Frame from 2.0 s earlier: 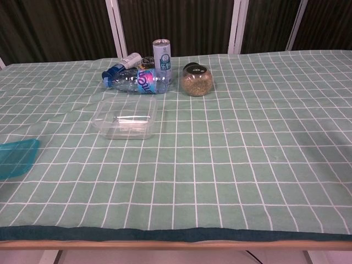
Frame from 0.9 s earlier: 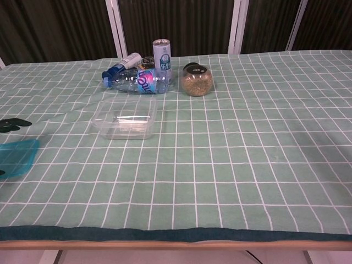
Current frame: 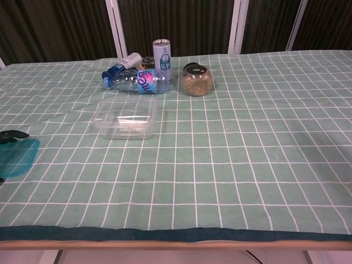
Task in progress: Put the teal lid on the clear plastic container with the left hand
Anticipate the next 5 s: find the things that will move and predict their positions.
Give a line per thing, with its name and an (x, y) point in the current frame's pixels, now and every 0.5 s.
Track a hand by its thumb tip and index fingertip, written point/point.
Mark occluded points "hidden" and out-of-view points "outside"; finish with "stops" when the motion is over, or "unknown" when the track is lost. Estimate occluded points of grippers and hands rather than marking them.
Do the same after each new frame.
teal lid: (2, 161) (2, 160) (1, 159) (1, 146) (16, 105) (74, 93) (101, 93) (112, 96) (122, 102) (127, 106) (125, 108)
left robot hand: (4, 180)/(29, 136) (5, 180)/(29, 136) (4, 179)/(25, 142) (2, 166)/(24, 135) (17, 128)/(41, 95) (72, 113)/(97, 86) (104, 109)/(123, 86) (118, 113)/(134, 90) (129, 120)/(143, 97) (135, 124)/(149, 100) (132, 126)/(147, 103)

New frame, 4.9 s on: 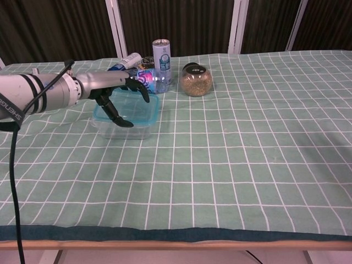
left robot hand: (133, 125)/(148, 102) (129, 126)/(145, 103) (129, 128)/(144, 106) (125, 130)/(144, 99) (122, 131)/(145, 91) (120, 124)/(146, 87) (113, 107)/(140, 82) (106, 104)/(130, 82) (105, 109)/(128, 87) (106, 112)/(131, 90) (107, 106)/(133, 82)

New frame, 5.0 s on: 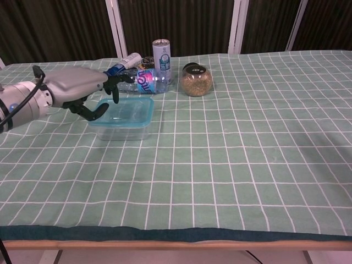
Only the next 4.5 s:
left robot hand: (108, 104)/(133, 81) (102, 120)/(131, 97) (102, 120)/(131, 96) (102, 122)/(130, 98) (102, 125)/(131, 101) (104, 126)/(133, 102) (105, 125)/(134, 101) (97, 115)/(126, 84) (84, 100)/(112, 59) outside

